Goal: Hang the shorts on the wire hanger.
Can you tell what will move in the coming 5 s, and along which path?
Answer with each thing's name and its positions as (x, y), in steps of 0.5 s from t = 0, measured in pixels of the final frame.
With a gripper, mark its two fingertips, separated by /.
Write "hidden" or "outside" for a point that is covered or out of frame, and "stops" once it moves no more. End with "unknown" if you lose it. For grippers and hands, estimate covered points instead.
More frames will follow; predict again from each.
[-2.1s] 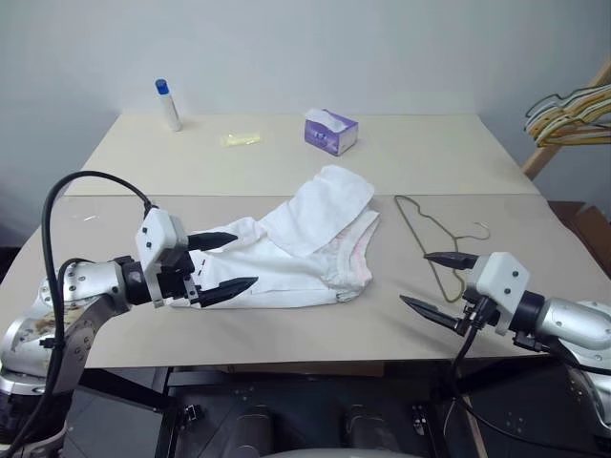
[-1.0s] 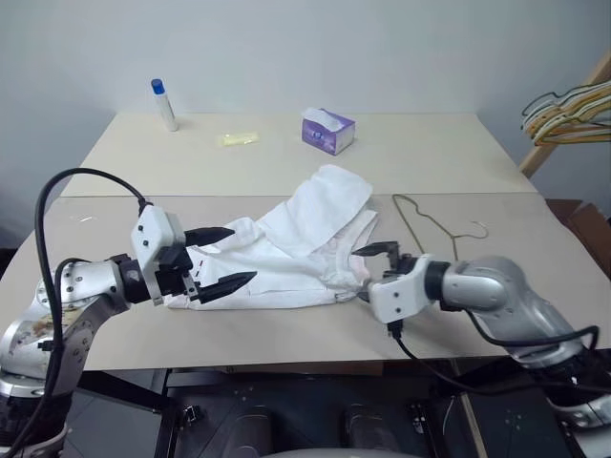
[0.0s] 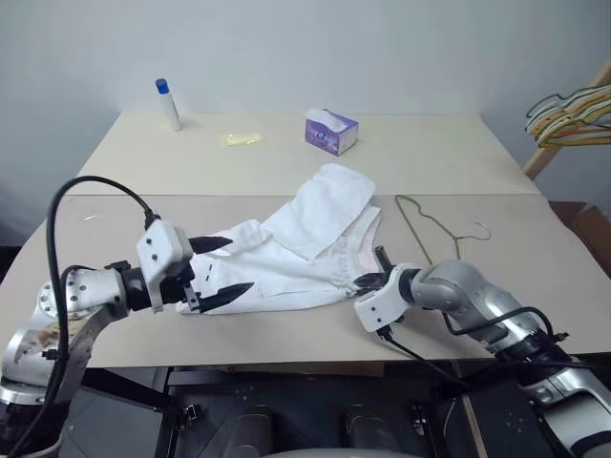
white shorts: (296, 250) (307, 256) (305, 264) (302, 266) (310, 191) (307, 162) (307, 210) (297, 255) (301, 283) (304, 291) (304, 291)
left gripper: (233, 240)/(254, 283) (224, 294)/(223, 332) (213, 299)/(211, 305) (203, 310)/(203, 315) (248, 141)/(248, 146) (230, 137)/(231, 143) (229, 250)/(228, 258) (213, 343)/(211, 352) (215, 338)/(210, 365) (221, 227)/(228, 283) (266, 218)/(277, 266)
right gripper: (353, 281)/(356, 292) (364, 277)/(367, 287) (365, 282)/(368, 292) (373, 277)/(376, 285) (357, 133)/(358, 138) (371, 120)/(372, 128) (375, 217)/(377, 226) (377, 274)/(381, 285) (399, 288)/(400, 311) (443, 260)/(424, 293) (456, 278)/(433, 281)

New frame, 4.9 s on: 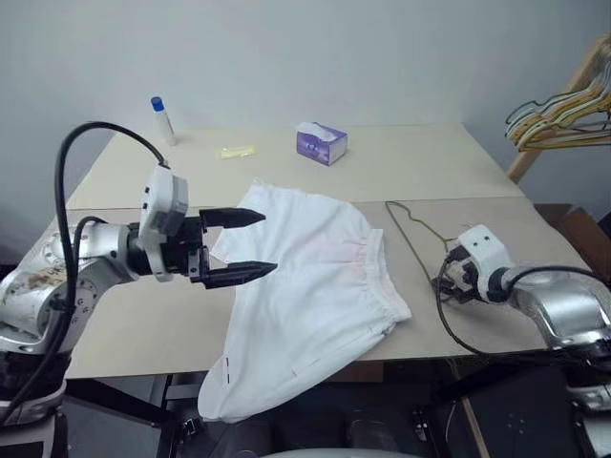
olive green wire hanger: (432, 246) (434, 246) (453, 219) (361, 202) (344, 214) (346, 201) (339, 213) (337, 231) (344, 238) (356, 236) (407, 234)
left gripper: (266, 218)/(278, 265) (263, 221)/(275, 271) (263, 218)/(276, 266) (247, 177)/(266, 215) (285, 230)/(295, 265) (293, 245)/(296, 256) (283, 249)/(284, 253) (274, 255)/(275, 260) (279, 254)/(280, 261) (272, 241)/(275, 257) (244, 196)/(257, 238)
right gripper: (458, 279)/(432, 282) (445, 276)/(440, 278) (456, 260)/(453, 263) (417, 205)/(416, 211) (402, 207)/(401, 212) (406, 193)/(404, 199) (409, 197)/(400, 222) (405, 211)/(394, 257) (388, 237)/(387, 266) (393, 260)/(392, 265) (425, 290)/(424, 294)

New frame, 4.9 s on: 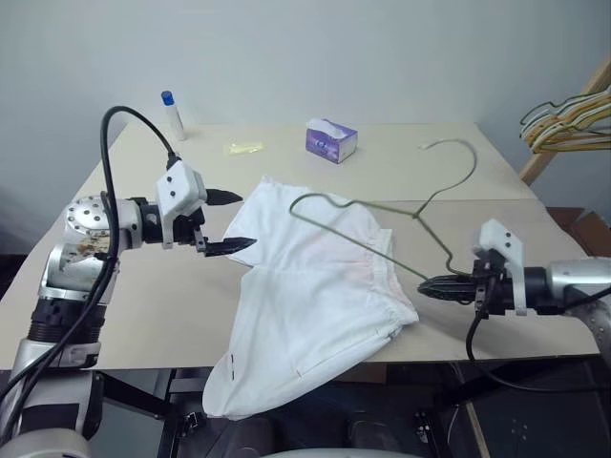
white shorts: (304, 291) (304, 291) (304, 291) (304, 291) (305, 289) (312, 284) (312, 280) (303, 296) (299, 310) stops
olive green wire hanger: (396, 229) (449, 256) (452, 264) (455, 272) (425, 265) (418, 248) (383, 218) (344, 244) (333, 251) (331, 251) (329, 230)
left gripper: (243, 198)/(257, 240) (246, 185)/(259, 227) (246, 194)/(258, 236) (245, 200)/(258, 243) (245, 207)/(258, 250) (249, 209)/(261, 254) (257, 187)/(266, 234) (278, 213)/(273, 262) (273, 233)/(277, 272) (275, 253)/(278, 268) (272, 254)/(272, 258)
right gripper: (418, 286)/(417, 290) (451, 307)/(450, 310) (455, 319)/(454, 322) (459, 330)/(459, 333) (433, 319)/(433, 322) (425, 296)/(425, 300) (415, 259)/(415, 263) (394, 275)/(393, 280) (387, 283)/(386, 289) (390, 278)/(387, 294) (428, 257)/(413, 283)

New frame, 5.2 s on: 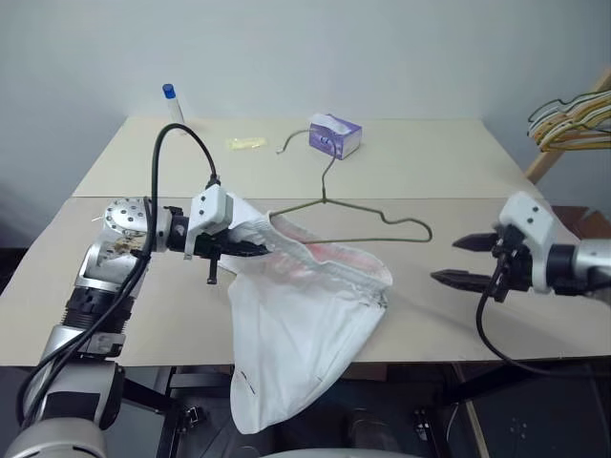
white shorts: (298, 307) (295, 308) (297, 309) (307, 310) (308, 308) (308, 308) (309, 308) (312, 308) (318, 304) (324, 300) (327, 300)
olive green wire hanger: (327, 216) (326, 211) (322, 220) (312, 247) (313, 232) (310, 239) (308, 247) (305, 255) (309, 242) (313, 230) (318, 226)
left gripper: (268, 249)/(268, 253) (267, 247)/(267, 251) (263, 252)/(263, 256) (256, 266)/(256, 269) (259, 257)/(259, 260) (256, 261)/(256, 264) (253, 264)/(253, 267) (249, 268)/(249, 270) (255, 259)/(255, 262) (261, 251)/(261, 253) (266, 246)/(266, 250)
right gripper: (453, 244)/(430, 275) (404, 270)/(395, 286) (370, 281)/(371, 285) (390, 273)/(390, 278) (390, 274)/(391, 278) (390, 275)/(391, 279) (391, 276)/(392, 280) (396, 266)/(395, 274) (407, 239)/(398, 258) (417, 212)/(402, 241) (386, 222)/(379, 254)

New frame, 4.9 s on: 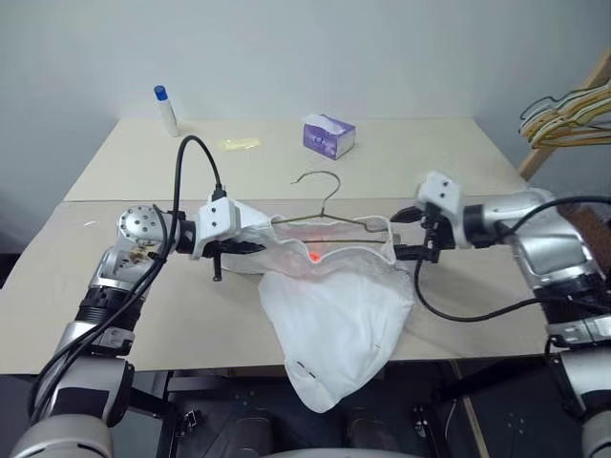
white shorts: (328, 300) (323, 300) (320, 300) (342, 286) (401, 273) (500, 257) (568, 265) (568, 284) (568, 292) (564, 290) (561, 289)
olive green wire hanger: (317, 225) (321, 228) (321, 228) (380, 214) (484, 221) (594, 221) hidden hidden hidden hidden hidden
left gripper: (265, 246)/(265, 250) (268, 247)/(268, 251) (268, 247)/(268, 251) (263, 169)/(279, 206) (311, 118)/(341, 155) (317, 128)/(347, 165) (314, 122)/(343, 162) (310, 120)/(340, 161) (308, 119)/(338, 162) (305, 122)/(334, 163) (290, 135)/(320, 173)
right gripper: (390, 219)/(384, 251) (370, 232)/(361, 264) (364, 251)/(362, 257) (402, 262)/(399, 268) (466, 265)/(465, 269) (541, 243)/(540, 248) outside outside outside outside outside

